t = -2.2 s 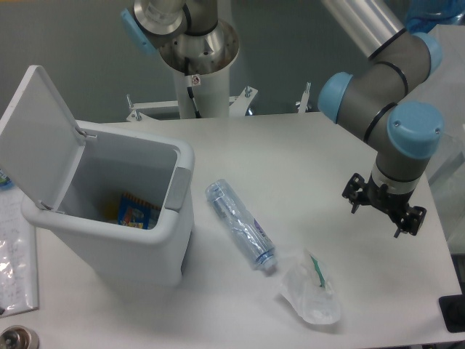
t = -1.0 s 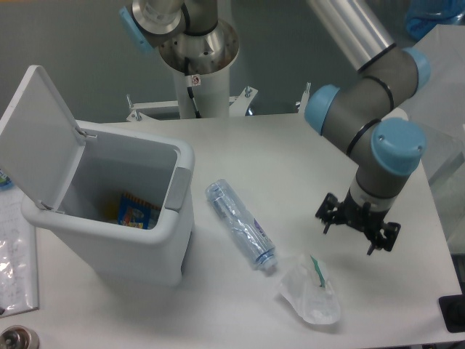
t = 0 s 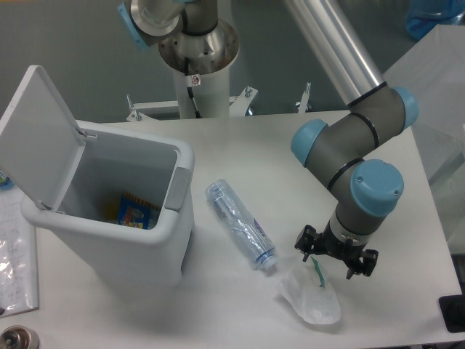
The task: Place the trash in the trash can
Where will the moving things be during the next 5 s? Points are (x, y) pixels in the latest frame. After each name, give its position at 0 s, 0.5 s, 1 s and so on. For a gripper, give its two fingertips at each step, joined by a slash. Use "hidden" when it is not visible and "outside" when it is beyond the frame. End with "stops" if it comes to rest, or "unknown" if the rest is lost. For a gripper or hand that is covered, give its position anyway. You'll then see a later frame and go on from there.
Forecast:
crumpled clear plastic bag: (310, 291) (300, 289) (290, 286) (295, 287) (300, 287) (264, 264) (217, 233) (129, 173) (148, 219) (142, 222) (142, 222)
gripper: (348, 274)/(308, 258) (337, 277)/(298, 260) (317, 270)/(305, 264) (313, 266)/(313, 266) (325, 267)/(325, 267) (322, 254)/(322, 254) (250, 203)/(250, 203) (157, 154)/(157, 154) (166, 167)/(123, 144) (244, 204)/(189, 183) (324, 254)/(276, 244)

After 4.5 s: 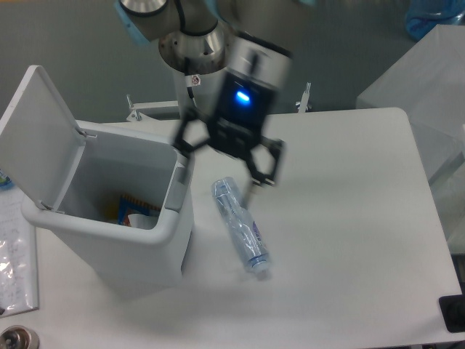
clear plastic water bottle: (240, 224) (240, 224) (240, 224) (240, 224) (240, 224) (243, 223) (253, 221) (255, 221) (258, 224) (258, 235) (241, 232)
gripper: (244, 204)/(189, 183) (324, 254)/(276, 244) (312, 269)/(269, 266) (286, 270)/(246, 268) (279, 270)/(243, 268) (276, 269)/(246, 267) (272, 268)/(248, 267) (267, 267)/(251, 266) (261, 268)/(260, 268) (268, 293)/(267, 293) (251, 288)/(249, 288)

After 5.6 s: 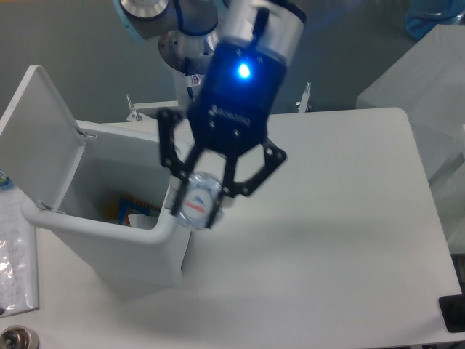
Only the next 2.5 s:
clear plastic water bottle: (199, 198) (139, 177) (132, 202) (115, 207) (110, 207) (110, 207)
gripper: (197, 217)/(195, 216) (128, 192)/(126, 191) (103, 201)/(91, 194) (134, 217)/(87, 187) (220, 224)/(163, 197) (356, 250)/(299, 234)

